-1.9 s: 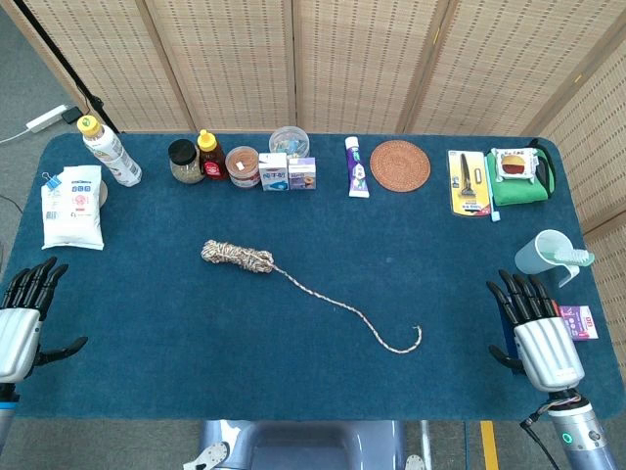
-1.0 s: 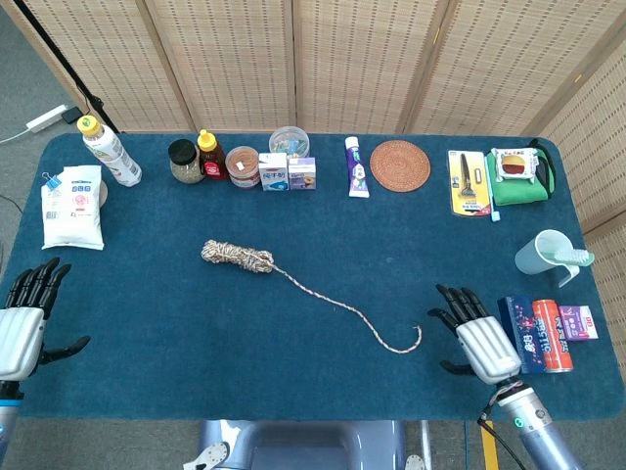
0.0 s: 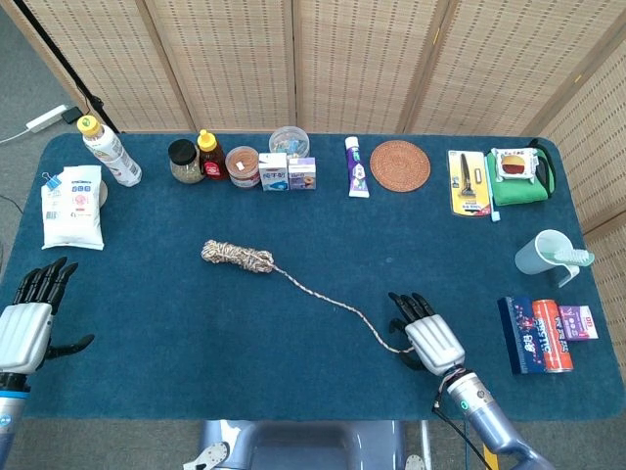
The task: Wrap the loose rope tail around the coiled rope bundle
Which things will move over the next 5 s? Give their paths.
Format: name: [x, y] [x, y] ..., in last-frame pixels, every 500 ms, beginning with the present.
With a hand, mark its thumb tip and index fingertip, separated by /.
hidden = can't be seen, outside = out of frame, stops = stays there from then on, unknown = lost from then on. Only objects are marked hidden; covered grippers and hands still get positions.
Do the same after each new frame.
left robot hand: [93, 336]/[77, 263] [92, 335]/[76, 261] [93, 336]/[77, 262] [93, 336]/[78, 263] [93, 336]/[78, 263] [94, 337]/[79, 264] [97, 335]/[83, 263] [113, 323]/[105, 252] [157, 296]/[173, 233] [195, 277]/[222, 222] [212, 277]/[242, 225]
right robot hand: [400, 352]/[390, 330] [394, 352]/[387, 331] [395, 352]/[389, 337] [396, 352]/[391, 342] [396, 352]/[392, 345] [396, 352]/[393, 346] [395, 350]/[393, 344] [396, 343]/[394, 337] [398, 336]/[396, 329] [402, 330]/[400, 323] [406, 326]/[404, 319]

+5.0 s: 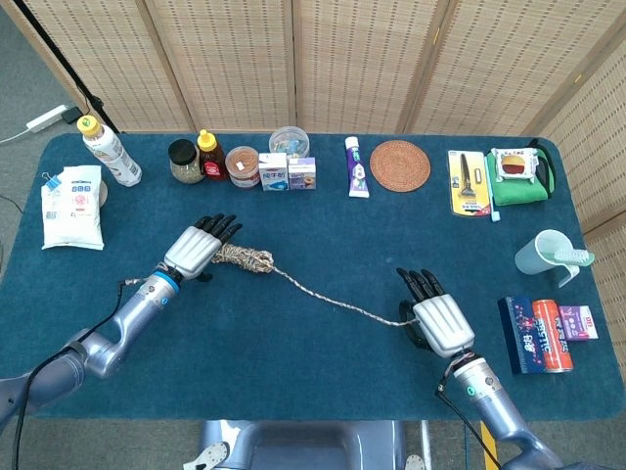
coiled rope bundle with tail: [270, 267] [270, 267] [268, 270] [270, 275] [268, 285] [266, 282] [278, 283] [286, 269] [297, 252] [310, 250] [317, 254]
left robot hand: [212, 277]/[242, 225] [225, 270]/[248, 233] [229, 267]/[244, 241] [235, 268]/[246, 249] [233, 281]/[246, 262] [230, 290]/[243, 271] [245, 294]/[259, 274] [257, 278]/[267, 255] [272, 259]/[279, 236] [290, 253]/[298, 231] [301, 255]/[309, 234]
right robot hand: [406, 326]/[404, 319] [407, 325]/[405, 318] [403, 324]/[401, 317] [392, 307]/[391, 300] [398, 250]/[396, 243] [414, 219]/[412, 212] [406, 234]/[405, 227] [393, 266]/[391, 259] [378, 299]/[375, 292] [354, 314]/[351, 306] [322, 309]/[318, 301]

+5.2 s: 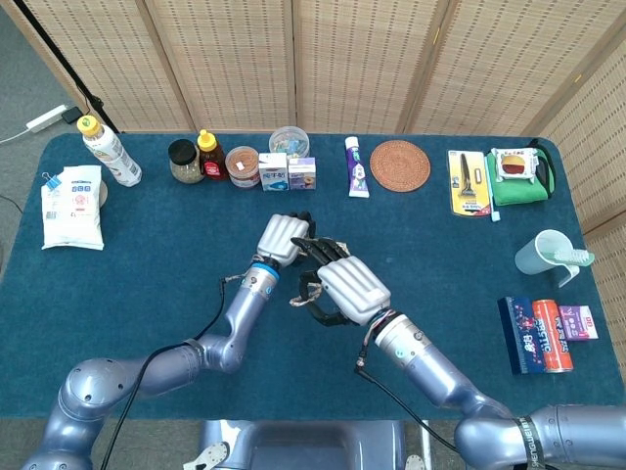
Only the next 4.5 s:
coiled rope bundle with tail: [319, 256] [319, 260] [317, 264] [315, 268] [314, 268] [312, 265] [311, 268] [316, 274] [327, 274] [330, 259]
left robot hand: [304, 257]/[313, 236] [307, 262]/[316, 241] [305, 266]/[315, 246] [301, 273]/[314, 252] [297, 278]/[312, 256] [291, 274]/[304, 255] [286, 278]/[300, 259] [290, 286]/[303, 267] [307, 285]/[319, 264] [310, 269]/[320, 247]
right robot hand: [309, 305]/[304, 297] [288, 297]/[283, 289] [288, 276]/[284, 267] [300, 249]/[296, 242] [320, 220]/[318, 213] [343, 206]/[342, 198] [369, 198]/[369, 191] [386, 206]/[386, 199] [389, 224]/[389, 217] [386, 244]/[386, 237]

